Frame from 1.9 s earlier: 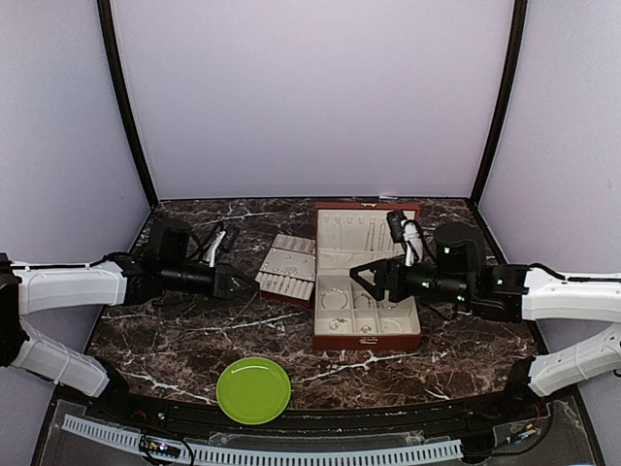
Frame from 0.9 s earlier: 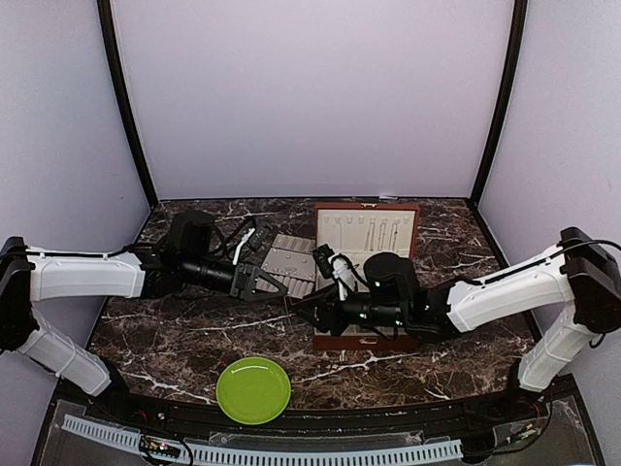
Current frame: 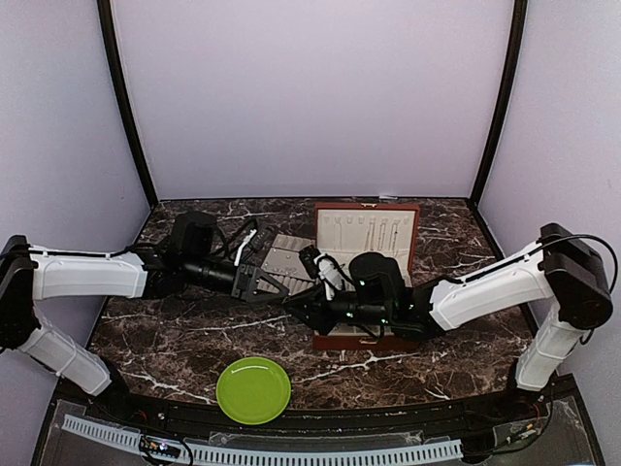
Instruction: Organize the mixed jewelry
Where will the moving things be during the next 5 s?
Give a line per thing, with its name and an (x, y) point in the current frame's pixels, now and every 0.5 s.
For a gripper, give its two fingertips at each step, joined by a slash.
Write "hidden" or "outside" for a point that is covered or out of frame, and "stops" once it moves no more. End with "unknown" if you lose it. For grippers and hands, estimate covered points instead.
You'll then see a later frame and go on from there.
thin chain necklace: (287, 313) (296, 305) (304, 298) (309, 294) (314, 290) (318, 286) (319, 284) (319, 284) (320, 283) (323, 281) (325, 279)
robot's left gripper: (287, 293)/(287, 293) (288, 290)/(289, 290) (287, 283)/(293, 285) (295, 284)/(302, 289) (303, 293)/(310, 298) (305, 301)/(311, 305) (306, 307)/(312, 311) (308, 304)/(313, 308) (310, 307)/(315, 311) (313, 307)/(317, 311) (320, 297)/(325, 302)
robot's right gripper: (284, 308)/(290, 302) (286, 299)/(287, 299) (300, 270)/(301, 270) (309, 262)/(309, 262) (316, 258)/(316, 258) (323, 253)/(324, 253) (328, 252)/(328, 252) stops

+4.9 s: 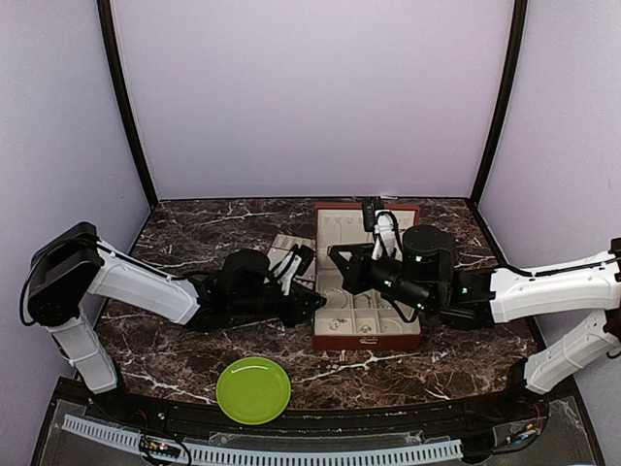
thin chain necklace: (325, 280) (326, 276) (325, 276) (322, 278) (320, 277) (324, 275) (326, 277) (328, 276) (329, 275) (332, 274) (369, 255)
robot's left gripper: (320, 297)/(325, 302) (326, 283)/(331, 287) (333, 264)/(335, 266) (324, 248)/(324, 249) (325, 246)/(325, 246) (331, 245)/(332, 246) (334, 250)/(335, 250) (337, 249)/(337, 249) (339, 247)/(340, 247) (339, 244)/(340, 244) (339, 244)/(350, 250)
robot's right gripper: (329, 250)/(330, 250) (331, 249)/(331, 248) (332, 248)/(332, 248) (337, 260)/(337, 260) (331, 262)/(342, 259) (335, 253)/(347, 248) (337, 255)/(345, 251) (334, 259)/(340, 256) (328, 258)/(334, 256) (335, 248)/(336, 248) (361, 223)/(361, 223)

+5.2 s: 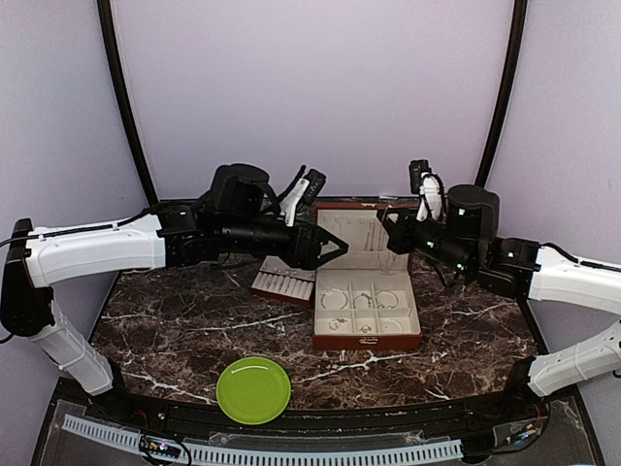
thin chain necklace: (386, 247) (403, 255) (415, 254) (414, 255) (407, 255) (406, 252) (406, 251) (406, 251) (405, 251) (402, 242) (400, 233)
robot's left gripper: (329, 239)/(347, 248) (332, 223)/(350, 233) (331, 236)/(341, 250) (331, 242)/(337, 256) (334, 240)/(339, 254) (336, 256)/(340, 268) (344, 249)/(348, 263) (347, 249)/(351, 264) (346, 251)/(350, 262) (347, 258)/(347, 259) (347, 263)/(348, 264)
robot's right gripper: (380, 212)/(380, 212) (417, 207)/(417, 207) (426, 210)/(426, 210) (423, 218)/(423, 218) (415, 218)/(415, 218) (414, 216)/(414, 216) (413, 212)/(414, 212) (413, 215)/(413, 215) (413, 213)/(413, 213) (412, 213)/(412, 213) (405, 201)/(405, 201)

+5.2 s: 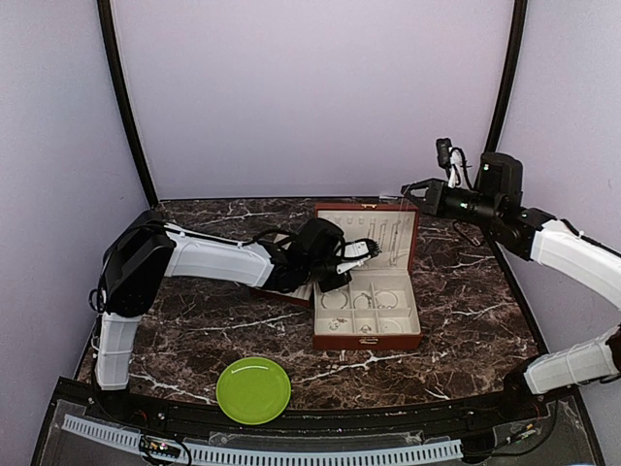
thin chain necklace: (399, 229) (389, 220) (375, 218) (366, 224) (364, 235) (363, 242) (363, 245) stops
robot's left gripper: (347, 264)/(347, 265) (348, 265)/(348, 266) (347, 267)/(347, 268) (347, 268)/(347, 268) (347, 268)/(347, 268) (348, 267)/(348, 268) (356, 265)/(358, 269) (348, 239)/(357, 248) (351, 227)/(361, 234) (355, 236)/(364, 242) (357, 232)/(364, 236)
robot's right gripper: (402, 190)/(403, 190) (390, 177)/(390, 177) (374, 178)/(374, 178) (362, 183)/(362, 183) (359, 191)/(360, 191) (360, 212)/(361, 212) (360, 220)/(360, 220) stops

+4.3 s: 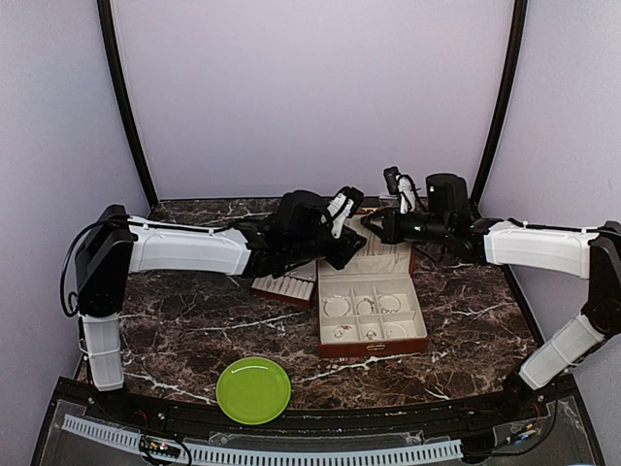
robot's left gripper: (354, 234)/(364, 241) (356, 235)/(362, 239) (361, 234)/(362, 235) (354, 226)/(355, 227) (354, 226)/(355, 226) (354, 226)/(355, 226) (354, 226)/(355, 226) (355, 224)/(356, 224) stops

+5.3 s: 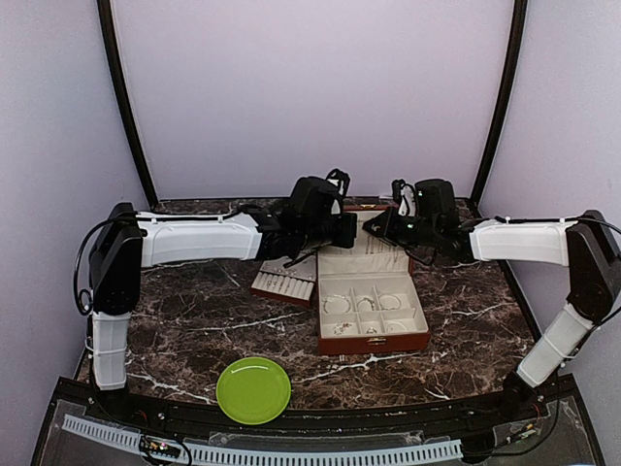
robot's left gripper: (353, 224)/(354, 224) (352, 220)/(353, 220) (352, 222)/(353, 222) (355, 230)/(356, 230) (357, 237)/(357, 237) (354, 248)/(355, 248) (358, 253)/(358, 253) (358, 253)/(359, 253) (359, 254)/(359, 254) (356, 251)/(357, 252) (354, 232)/(355, 232)
robot's right gripper: (366, 226)/(366, 226) (366, 222)/(367, 222) (365, 219)/(366, 220) (369, 219)/(369, 220) (378, 241)/(378, 241) (375, 268)/(385, 265) (373, 263)/(380, 260) (363, 268)/(368, 266) (357, 269)/(361, 267) (358, 261)/(359, 261) (371, 235)/(372, 235)

